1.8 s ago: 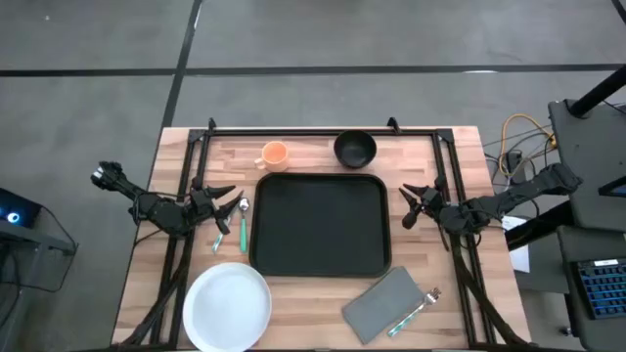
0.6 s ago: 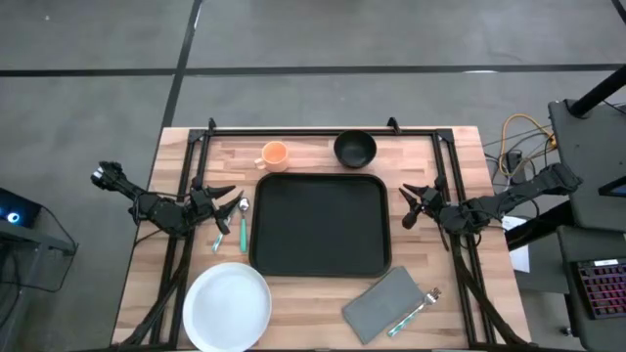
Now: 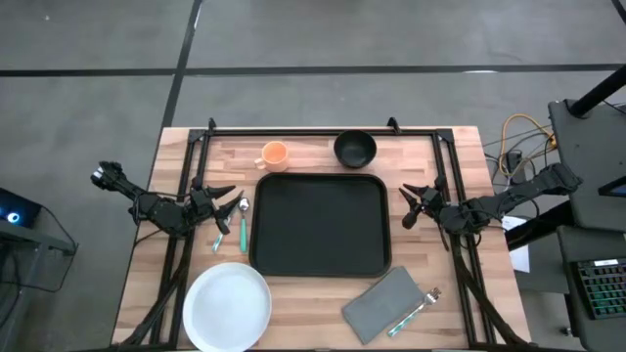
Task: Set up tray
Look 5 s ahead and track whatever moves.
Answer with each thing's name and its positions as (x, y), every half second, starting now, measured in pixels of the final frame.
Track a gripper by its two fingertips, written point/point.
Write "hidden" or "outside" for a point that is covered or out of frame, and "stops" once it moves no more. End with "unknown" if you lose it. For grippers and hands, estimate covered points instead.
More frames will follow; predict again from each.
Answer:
orange mug: (274, 156) (274, 156) (274, 156) (274, 156) (274, 156) (274, 156) (274, 156) (274, 156) (272, 166) (270, 175) (268, 183)
robot's left gripper: (236, 187)/(241, 196) (236, 187)/(241, 196) (236, 187)/(241, 196) (234, 183)/(240, 192) (235, 163)/(245, 177) (264, 154)/(268, 169) (270, 154)/(273, 167) (269, 156)/(272, 169) (270, 157)/(271, 158) (272, 174)/(272, 174) (269, 192)/(269, 192)
robot's right gripper: (399, 188)/(401, 185) (399, 188)/(401, 185) (399, 188)/(401, 185) (399, 188)/(401, 185) (397, 190)/(400, 186) (391, 202)/(394, 196) (390, 205)/(392, 200) stops

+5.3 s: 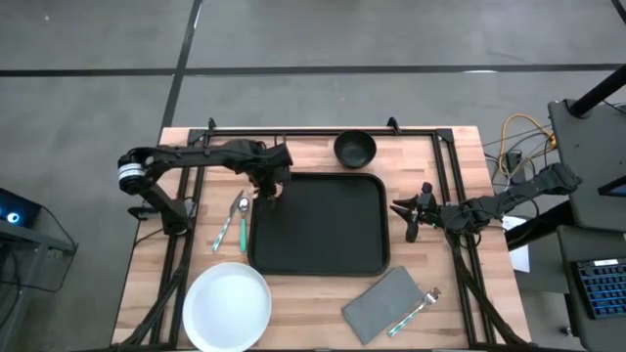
white plate: (227, 307) (227, 307) (227, 307) (229, 308) (240, 310) (266, 295) (306, 240) (313, 233) (307, 223) (310, 220) (311, 217)
robot's left gripper: (272, 186)/(272, 190) (251, 232)/(246, 243) (237, 260)/(237, 270) (229, 260)/(230, 269) (233, 271)/(233, 272) (259, 259)/(259, 259) (285, 202)/(285, 202) (302, 192)/(302, 192) (296, 186)/(296, 186) (298, 184)/(298, 184) (297, 179)/(297, 181)

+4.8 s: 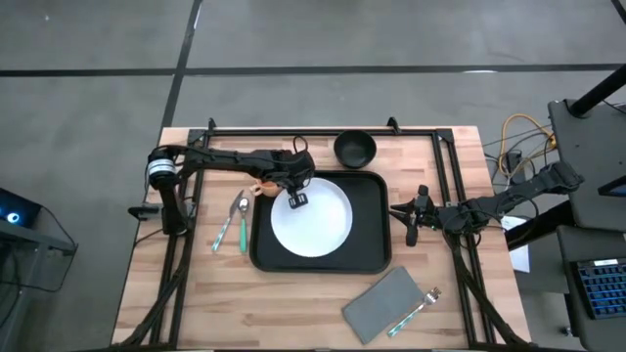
black bowl: (355, 149) (355, 149) (355, 149) (355, 149) (355, 149) (355, 149) (354, 147) (325, 191) (313, 207) stops
robot's left gripper: (298, 181)/(299, 181) (299, 171)/(301, 176) (307, 192)/(308, 198) (280, 219)/(280, 225) (271, 228)/(271, 234) stops
robot's right gripper: (388, 211)/(389, 208) (387, 214)/(388, 211) (386, 203)/(389, 197) (365, 173)/(367, 166) (341, 170)/(342, 163) (345, 168)/(346, 165) (349, 169)/(349, 169) (321, 222)/(321, 222) (315, 234)/(315, 232) (341, 258)/(335, 249) (340, 292)/(338, 280)

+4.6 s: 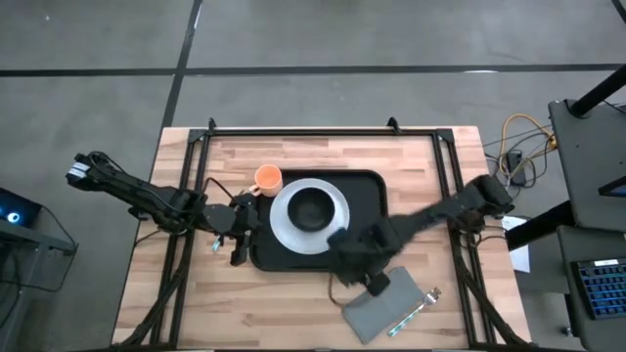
robot's right gripper: (350, 274)/(343, 265) (343, 301)/(341, 289) (372, 339)/(361, 335) (368, 335)/(360, 336) (372, 333)/(363, 335) (370, 338)/(361, 340) (368, 343)/(360, 346) (367, 334)/(360, 338) (360, 329)/(353, 332) (358, 323)/(351, 326) (346, 321)/(346, 321)

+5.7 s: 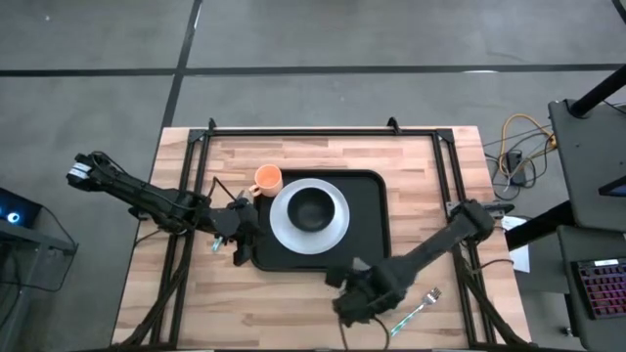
gray folded napkin: (371, 285) (376, 247) (376, 239) (376, 240) (372, 234) (368, 226) (364, 217) stops
robot's left gripper: (267, 235)/(267, 241) (265, 235)/(266, 241) (258, 236)/(259, 241) (255, 235)/(255, 241) (255, 235)/(255, 241) (255, 235)/(255, 241) (252, 236)/(253, 241) (231, 229)/(234, 231) (237, 225)/(241, 227) stops
robot's right gripper: (353, 282)/(353, 282) (364, 234)/(364, 234) (368, 216)/(368, 216) (372, 230)/(372, 230) (361, 227)/(361, 227) (363, 196)/(363, 196) (363, 188)/(363, 188) (363, 187)/(362, 180) (358, 192)/(357, 183) (354, 215)/(353, 208) (351, 219)/(350, 213)

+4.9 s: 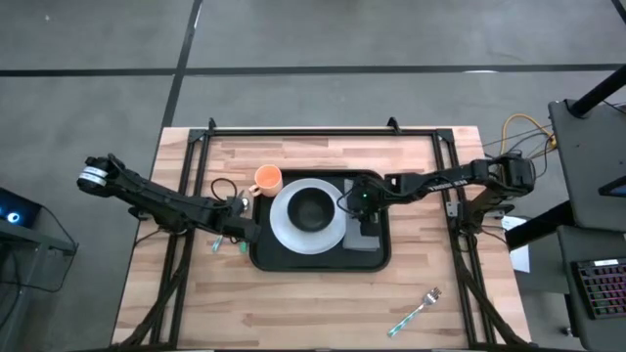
green-handled spoon: (244, 224) (244, 224) (243, 225) (243, 226) (243, 227) (242, 235) (242, 239) (242, 240) (242, 232) (275, 227) (298, 227)
robot's left gripper: (239, 226)/(243, 228) (239, 227)/(243, 229) (239, 228)/(243, 229) (239, 222)/(243, 223) (241, 223)/(245, 224) (240, 235)/(244, 237) (236, 247)/(245, 250) (235, 251)/(238, 252) (230, 245)/(234, 247) (258, 243)/(260, 246) (285, 234)/(287, 238)
robot's right gripper: (351, 218)/(351, 212) (356, 223)/(356, 217) (362, 223)/(361, 217) (362, 218)/(361, 210) (365, 220)/(364, 213) (367, 221)/(366, 215) (367, 221)/(367, 216) (368, 220)/(367, 215) (368, 220)/(367, 215) (352, 232)/(350, 226) (335, 223)/(334, 216)

